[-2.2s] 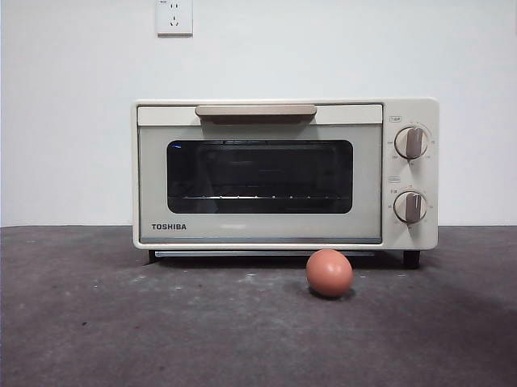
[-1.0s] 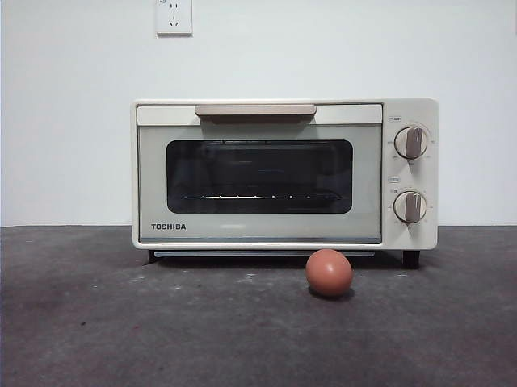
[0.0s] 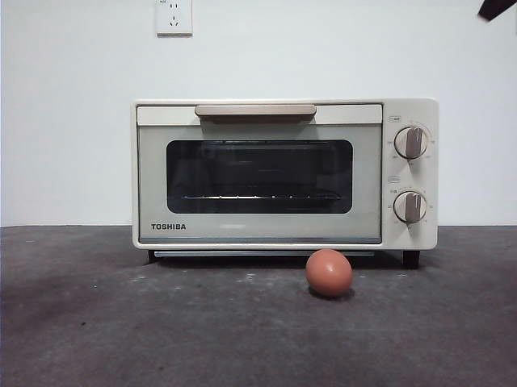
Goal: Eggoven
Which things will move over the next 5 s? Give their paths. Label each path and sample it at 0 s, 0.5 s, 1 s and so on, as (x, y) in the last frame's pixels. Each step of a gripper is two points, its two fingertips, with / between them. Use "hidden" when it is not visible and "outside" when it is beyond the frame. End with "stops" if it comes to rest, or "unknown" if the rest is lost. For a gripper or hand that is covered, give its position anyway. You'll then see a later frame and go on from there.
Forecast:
brown egg: (329, 273) (329, 273) (329, 273) (331, 273) (335, 270) (365, 135) (424, 39) (446, 8) (435, 19) (390, 79) (337, 153)
oven door with glass window: (259, 173) (259, 173) (259, 173) (259, 173) (259, 173) (259, 173) (259, 173) (259, 179) (258, 204) (256, 257) (256, 257)
left gripper: outside outside outside outside (26, 18)/(21, 26) (125, 27)/(122, 34) (208, 79)/(205, 84) (258, 120)/(253, 125) (276, 114)/(271, 120) (217, 42)/(213, 48) (106, 93)/(101, 100)
right gripper: (432, 0)/(481, 18) (382, 99)/(432, 133) (310, 231)/(365, 248) (303, 270)/(352, 283) (306, 277)/(354, 286) (332, 139)/(384, 154) (387, 45)/(434, 69) (407, 15)/(452, 44) (397, 26)/(442, 53) (358, 83)/(400, 103) (310, 155)/(351, 167)

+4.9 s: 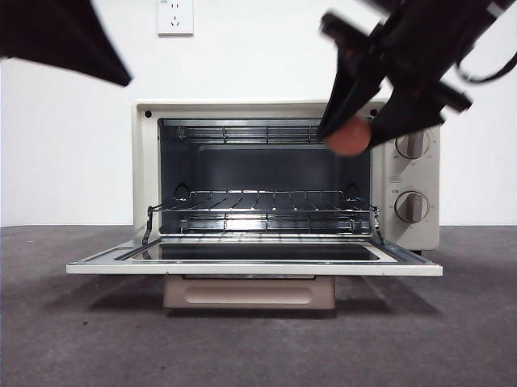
brown egg: (347, 135) (330, 169) (327, 184) (326, 189) (326, 189) (326, 189) (326, 185) (328, 176) (321, 178) (317, 181) (317, 181)
oven door with glass window: (256, 257) (256, 257) (256, 257) (256, 257) (256, 257) (256, 257) (258, 243) (261, 212) (261, 183) (260, 173) (260, 173)
left gripper: (131, 79)/(126, 85) (94, 103)/(89, 111) (91, 110)/(85, 118) (84, 121)/(78, 128) (76, 199)/(72, 205) (98, 258)/(94, 265) (118, 263)/(114, 270) (133, 238)/(130, 243) (146, 186)/(144, 191) (152, 145)/(150, 150) (132, 102)/(130, 109)
right gripper: (320, 135)/(363, 150) (304, 171)/(345, 183) (301, 183)/(343, 195) (305, 147)/(347, 164) (343, 41)/(385, 56) (384, 0)/(425, 4) outside outside outside outside outside

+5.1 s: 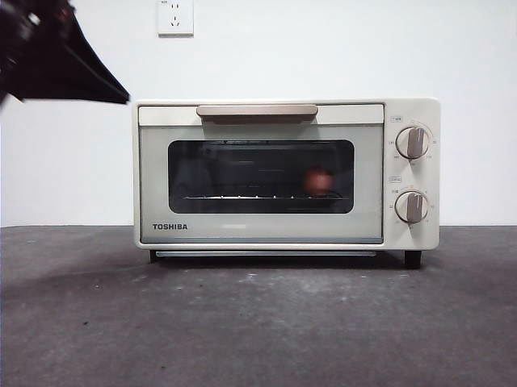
left gripper: (129, 97)/(127, 103) (72, 68)/(68, 76) (69, 69)/(64, 77) (55, 55)/(51, 64) (3, 22)/(1, 29) outside outside outside outside outside outside
right gripper: outside (422, 45)/(429, 56) (417, 54)/(424, 65) (417, 54)/(424, 65) (417, 54)/(424, 65) (417, 54)/(424, 65) (417, 54)/(424, 65) (417, 54)/(424, 65) (417, 54)/(424, 65) (456, 31)/(463, 41) (507, 1)/(512, 10)

